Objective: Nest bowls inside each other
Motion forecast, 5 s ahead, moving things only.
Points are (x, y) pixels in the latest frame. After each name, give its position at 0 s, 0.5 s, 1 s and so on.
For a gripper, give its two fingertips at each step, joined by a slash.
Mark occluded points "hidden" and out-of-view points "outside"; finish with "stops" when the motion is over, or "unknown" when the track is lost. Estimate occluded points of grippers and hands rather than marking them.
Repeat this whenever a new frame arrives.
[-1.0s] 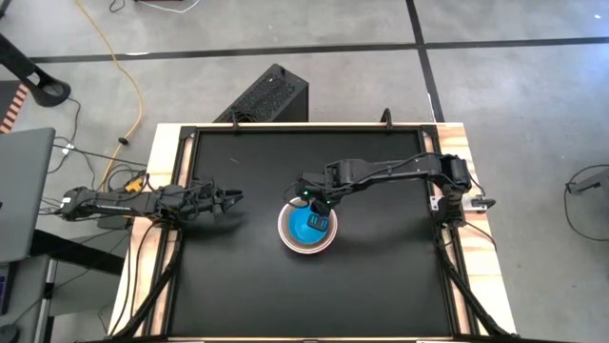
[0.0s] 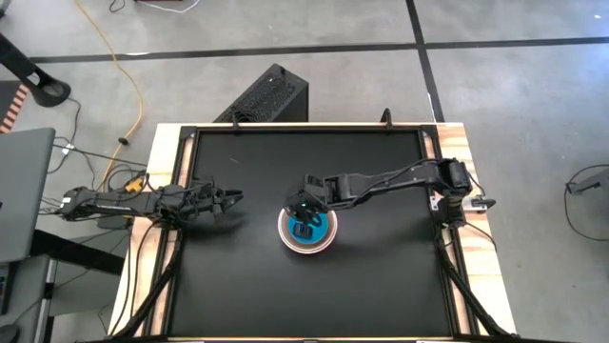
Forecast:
right gripper: (306, 211)/(306, 214) (307, 210)/(306, 216) (313, 197)/(313, 203) (348, 199)/(348, 204) (365, 198)/(365, 203) (372, 196)/(372, 200) stops

